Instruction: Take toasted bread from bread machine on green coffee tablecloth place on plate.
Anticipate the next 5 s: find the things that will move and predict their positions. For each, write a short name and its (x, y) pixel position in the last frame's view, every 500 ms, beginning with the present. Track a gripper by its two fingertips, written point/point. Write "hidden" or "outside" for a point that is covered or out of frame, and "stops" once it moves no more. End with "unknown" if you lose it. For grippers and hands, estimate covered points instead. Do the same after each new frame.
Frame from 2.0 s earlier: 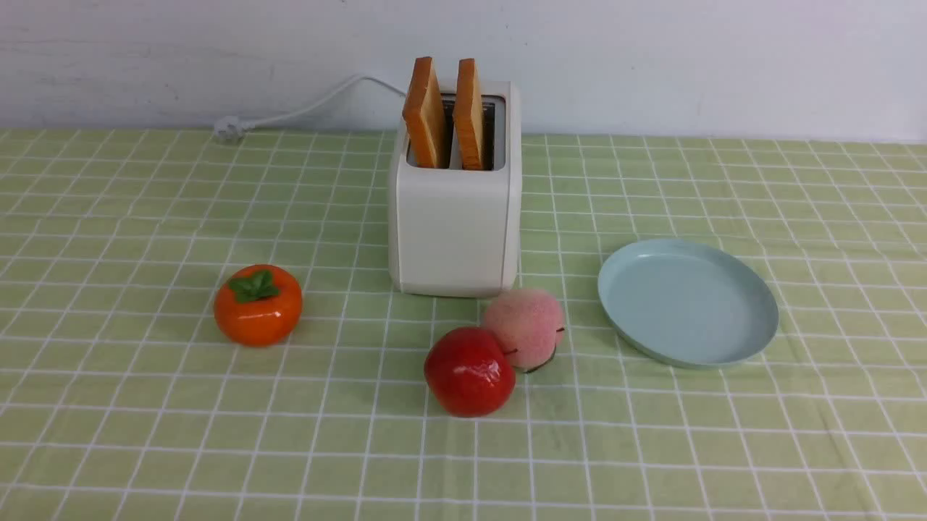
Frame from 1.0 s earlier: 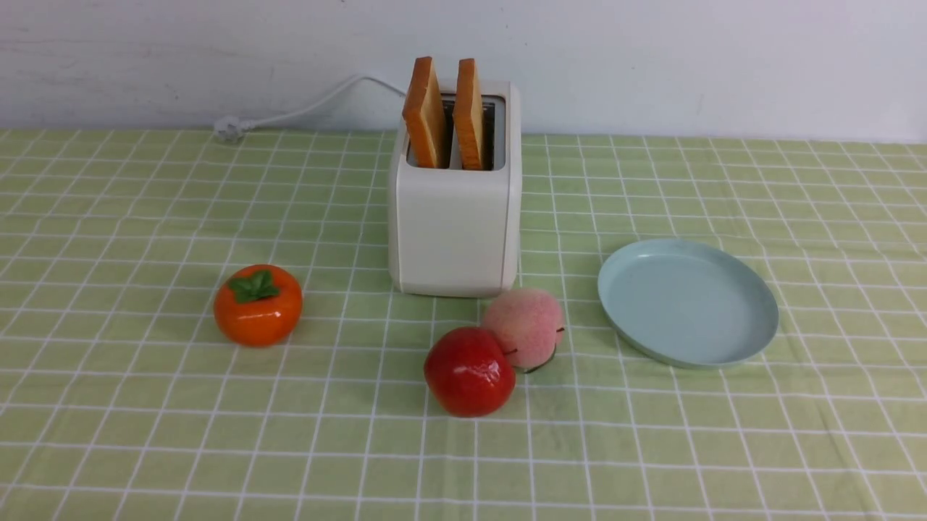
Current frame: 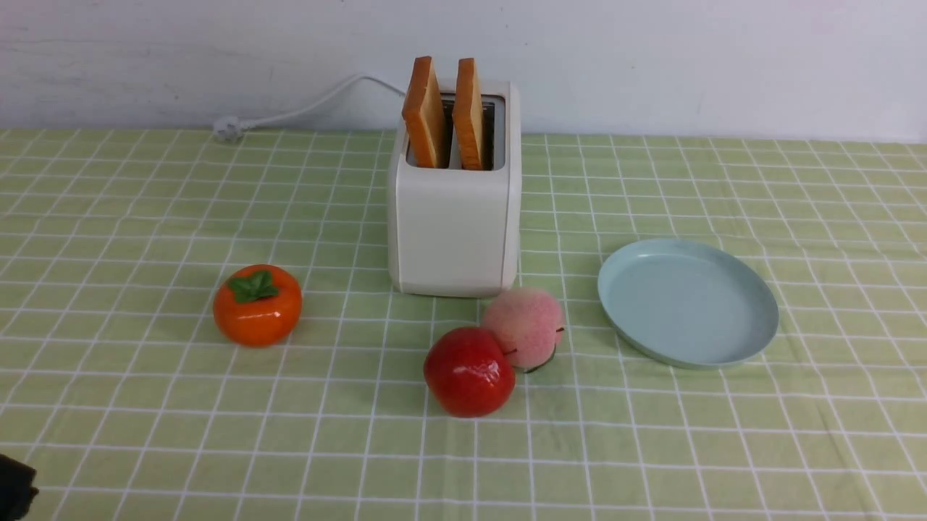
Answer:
toasted bread slice: (424, 120) (424, 120) (424, 120) (424, 120) (424, 120) (424, 120) (427, 117) (430, 115) (438, 75) (508, 43) (696, 201)
robot's left gripper: (7, 494)/(19, 476) outside (46, 180)/(46, 180) (304, 140)/(304, 140) (396, 132)/(402, 132) (403, 133)/(447, 131) (408, 125)/(448, 121) (424, 114)/(453, 110) (422, 79)/(434, 78) outside (694, 171)/(708, 169)

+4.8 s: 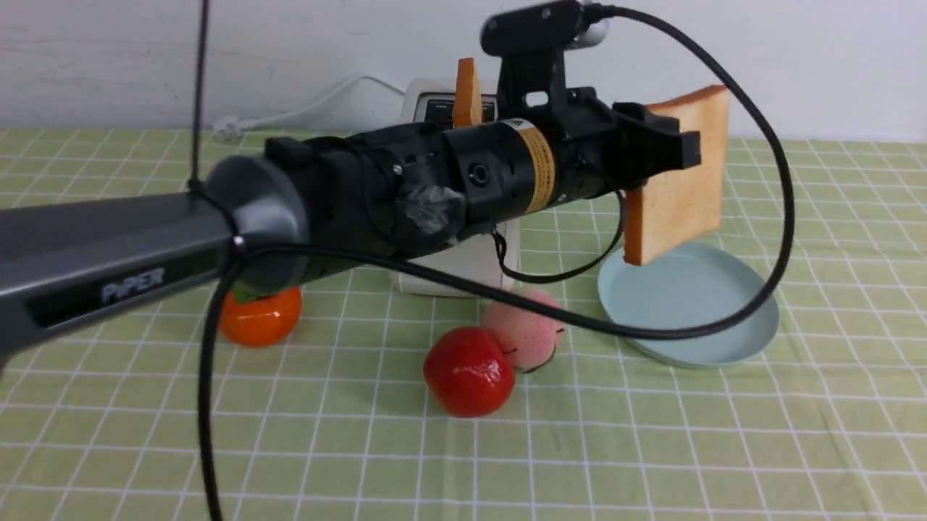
toasted bread slice: (676, 174) (726, 241) (726, 282) (698, 301) (681, 305) stops
robot's left gripper: (659, 136)/(674, 136) (718, 221)/(731, 218) (697, 244)/(709, 240) (679, 248)/(735, 232) (703, 49)/(747, 42) outside (123, 239)/(123, 239) (78, 336)/(79, 336) stops
robot's right gripper: outside outside outside outside outside outside (782, 281)/(789, 278) (507, 140)/(537, 127) (437, 120)/(492, 96) (461, 112)/(488, 100) (474, 106)/(486, 101)

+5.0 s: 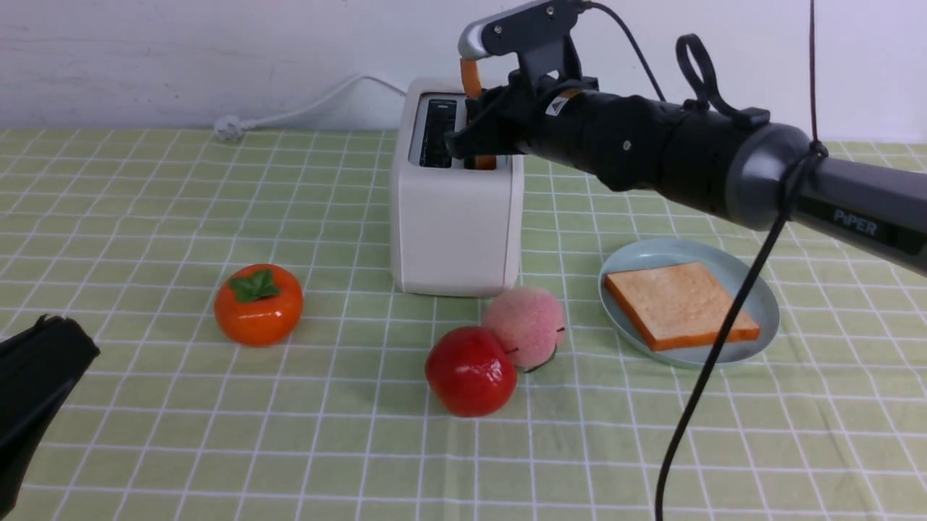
toasted bread slice: (478, 117) (556, 33) (688, 153) (673, 257) (660, 274) (669, 295) stops
robot's left gripper: (79, 336)/(79, 336) (79, 336)/(79, 336) (115, 359)/(115, 359) (164, 376)/(164, 376) (223, 489)/(224, 489) stops
robot's right gripper: (474, 106)/(486, 101) outside (742, 94)/(755, 94) (696, 209)/(705, 214) (698, 230)/(710, 238) (792, 200)/(833, 212) outside outside outside outside outside

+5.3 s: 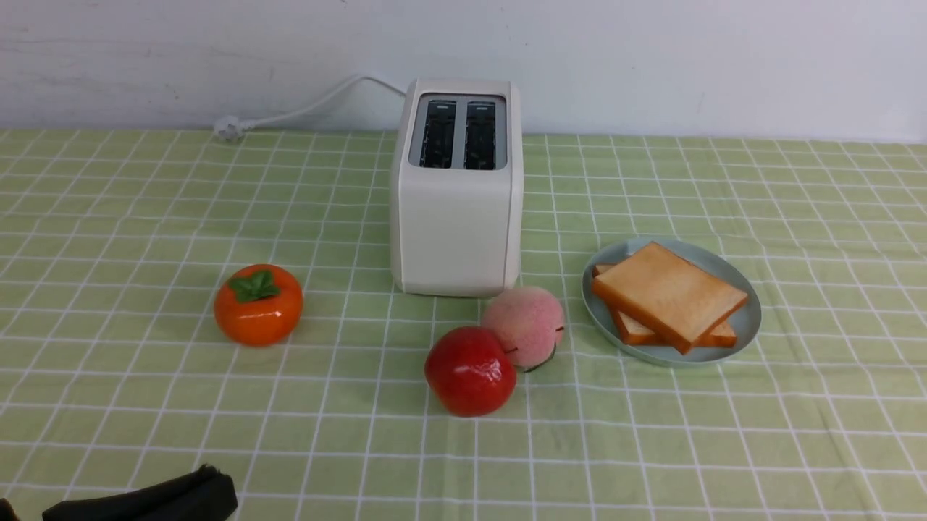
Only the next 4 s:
robot's left gripper: (219, 486)/(227, 492) (219, 486)/(228, 492) (206, 470)/(208, 471) (172, 500)/(172, 500) outside outside stops

